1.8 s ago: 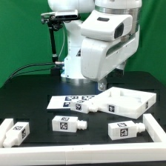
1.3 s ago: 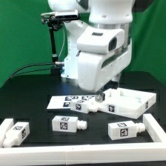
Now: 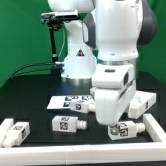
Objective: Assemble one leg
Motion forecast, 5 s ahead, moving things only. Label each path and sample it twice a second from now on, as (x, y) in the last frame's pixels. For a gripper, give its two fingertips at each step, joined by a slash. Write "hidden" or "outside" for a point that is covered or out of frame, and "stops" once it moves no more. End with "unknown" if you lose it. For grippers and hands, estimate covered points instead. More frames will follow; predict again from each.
white table leg with tags: (126, 130) (126, 130) (116, 122) (97, 110) (80, 107) (58, 101) (44, 103) (40, 106) (41, 108) stops
gripper: (115, 133)/(123, 121) (116, 139)/(122, 127) (116, 135)/(119, 130) (82, 111)/(82, 106) (79, 116)/(78, 111) (41, 104)/(39, 100) (39, 106)/(38, 102) (34, 111)/(32, 107) (35, 111)/(33, 107) (53, 101)/(53, 91) (58, 96)/(60, 86)

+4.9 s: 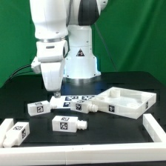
white square tabletop: (123, 102) (123, 102) (123, 102) (123, 102) (123, 102) (125, 99) (126, 94) (121, 91) (116, 88) (114, 88) (106, 101)
gripper: (57, 96)/(59, 86) (71, 95)/(77, 85) (86, 98)/(96, 88) (97, 99)/(108, 90) (111, 114)/(122, 104) (113, 113)/(120, 106) (111, 102)/(112, 101) (89, 84)/(90, 83) (89, 90)/(90, 89) (84, 95)/(86, 95) (75, 105)/(77, 105)

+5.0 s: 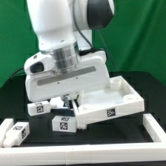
white square tabletop: (106, 101) (108, 101) (116, 111) (120, 119) (114, 123) (115, 125) (119, 128) (121, 130) stops
gripper: (75, 105)/(77, 105) (75, 108)/(77, 108) (83, 120)/(85, 119) (85, 127)/(87, 126) (78, 129)/(80, 129) (81, 131)/(84, 130) (82, 134)/(85, 133) (83, 134)/(85, 133) (75, 133)/(93, 132) (58, 115)/(85, 114) (52, 119)/(78, 117)

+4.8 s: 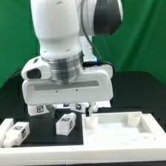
white table leg with tags: (66, 124) (66, 124) (66, 124) (66, 124) (66, 124) (66, 124) (71, 119) (78, 112) (85, 105) (121, 95) (132, 99)
gripper: (58, 118)/(85, 116) (51, 117)/(77, 116) (50, 114)/(75, 114) (40, 120)/(66, 120) (44, 122)/(69, 124) (47, 128)/(72, 129) (52, 128)/(66, 129) (51, 121)/(62, 121) (77, 100)/(90, 100) (107, 92)/(120, 92) (125, 84)/(139, 82)

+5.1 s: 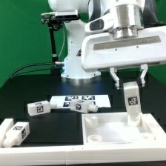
white table leg with tags: (133, 100) (141, 103) (145, 103) (147, 104) (143, 107) (144, 112) (150, 118) (149, 119) (148, 121) (147, 122) (147, 122)
gripper: (124, 87)/(138, 86) (132, 89)/(146, 87) (136, 88)/(150, 87) (141, 89)/(154, 88) (135, 91)/(148, 91) (136, 95)/(149, 95) (144, 104)/(157, 103) (143, 107)/(156, 106) (144, 107)/(157, 107) (134, 107)/(162, 106) (135, 105)/(165, 105)

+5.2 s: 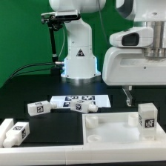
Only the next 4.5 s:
white square tabletop: (121, 131) (121, 131) (121, 131) (120, 131) (119, 130) (121, 131) (121, 131) (121, 131) (118, 130) (118, 130)
white table leg with tags: (147, 122) (147, 122) (147, 122) (146, 122) (145, 122) (146, 121) (144, 121) (144, 121) (143, 121) (144, 121)
gripper: (135, 105)/(165, 105) (134, 108)/(164, 107) (128, 111)/(159, 111) (135, 112)/(153, 113) (141, 111)/(154, 114) (141, 111)/(151, 115) (133, 110)/(163, 115) (130, 113)/(161, 115) (131, 115)/(156, 115) (138, 114)/(152, 116)

